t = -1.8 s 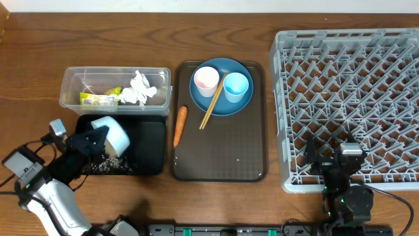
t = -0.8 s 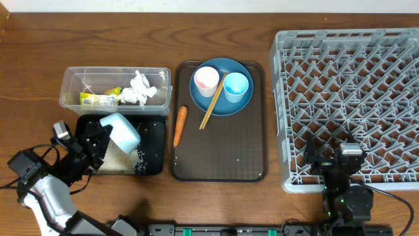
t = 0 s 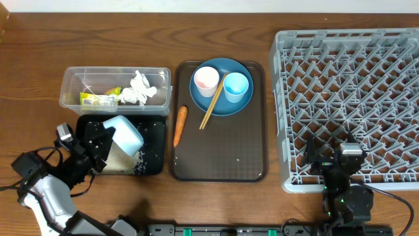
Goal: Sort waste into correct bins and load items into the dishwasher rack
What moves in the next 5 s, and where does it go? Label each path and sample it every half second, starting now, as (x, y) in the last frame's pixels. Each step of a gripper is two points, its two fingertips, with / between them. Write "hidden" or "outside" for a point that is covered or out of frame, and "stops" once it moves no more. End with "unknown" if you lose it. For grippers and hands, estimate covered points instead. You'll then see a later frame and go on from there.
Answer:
light blue bowl: (124, 136) (120, 132) (115, 121) (151, 100) (148, 95) (148, 110) (167, 134) (195, 155) (210, 154) stops
left gripper: (115, 129)/(111, 134) (112, 126)/(109, 131) (109, 114)/(106, 118) (147, 92)/(144, 96) (149, 84)/(146, 88) (155, 97)/(152, 101) (178, 122)/(175, 125) (209, 143)/(206, 146) (227, 143)/(223, 146) (228, 140)/(220, 146) (206, 131)/(208, 136)

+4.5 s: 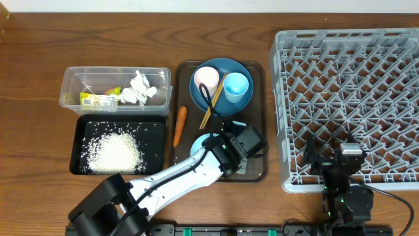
left gripper: (229, 140)/(221, 147) (207, 131)/(209, 137) (185, 122)/(196, 127) (172, 118)/(189, 122) (172, 120)/(189, 123) (172, 122)/(190, 125) (172, 124)/(190, 127) (173, 126)/(190, 128) (178, 127)/(189, 128) stops

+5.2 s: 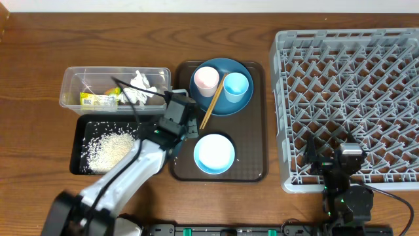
orange carrot: hidden (173, 121) hidden hidden hidden (136, 134) (136, 134) hidden (136, 134) hidden (136, 134)
left gripper: (179, 122)/(188, 124) (167, 127)/(176, 129) (149, 133)/(157, 137) (143, 131)/(151, 136) (138, 130)/(145, 136) (135, 128)/(144, 138) (134, 124)/(146, 136) (146, 119)/(159, 139) (147, 111)/(161, 137) (170, 113)/(179, 136) (194, 124)/(207, 137)

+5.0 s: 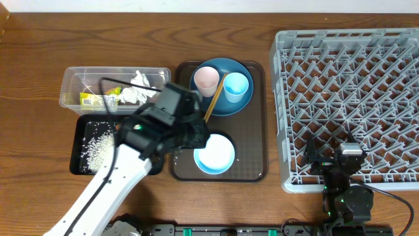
left gripper: (194, 124)/(207, 137) (196, 118)/(214, 125) (198, 115)/(214, 121) (200, 113)/(214, 118) (202, 112)/(213, 116) (206, 114)/(216, 117) (204, 114)/(214, 117) (198, 113)/(209, 116) (198, 115)/(208, 118) (197, 118)/(206, 122) (194, 126)/(203, 129)

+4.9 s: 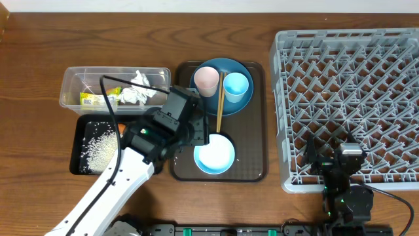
pink cup: (206, 81) (206, 81) (206, 81) (206, 81) (206, 81) (208, 83) (210, 85) (213, 87) (215, 90) (229, 96) (233, 98)
left gripper: (195, 122)/(204, 125) (191, 140)/(200, 143) (192, 105)/(204, 108) (192, 85)/(205, 88) (192, 81)/(205, 84) (195, 83)/(204, 85) (198, 84)/(202, 85) (198, 87)/(201, 89) (198, 89)/(201, 92) (213, 95)/(212, 98) (219, 96)/(217, 99)
right gripper: (310, 136)/(350, 133) (310, 136)/(350, 133) (310, 136)/(350, 133) (310, 136)/(350, 133) (310, 136)/(350, 133) (310, 136)/(350, 133) (310, 136)/(350, 133) (310, 136)/(350, 133) (310, 136)/(350, 133) (298, 138)/(335, 131) (291, 149)/(321, 133)

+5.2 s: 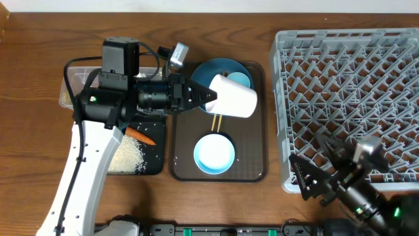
pink cup: (231, 97) (232, 101) (242, 112) (249, 120) (251, 122) (250, 120) (249, 120) (250, 120) (254, 118) (286, 117) (310, 104)
left gripper: (217, 95)/(215, 98) (217, 97)/(215, 100) (225, 105)/(223, 109) (233, 112)/(230, 115) (236, 113)/(233, 117) (234, 112)/(232, 116) (230, 114)/(229, 119) (229, 112)/(228, 118) (231, 108)/(229, 113) (226, 98)/(223, 103) (224, 96)/(222, 102)
right gripper: (291, 156)/(318, 136) (273, 143)/(287, 122) (271, 143)/(280, 118) (264, 148)/(275, 116) (254, 148)/(269, 117) (249, 144)/(266, 116) (248, 142)/(265, 116) (249, 139)/(267, 116) (252, 135)/(270, 115) (278, 131)/(297, 106) (303, 118)/(318, 94)

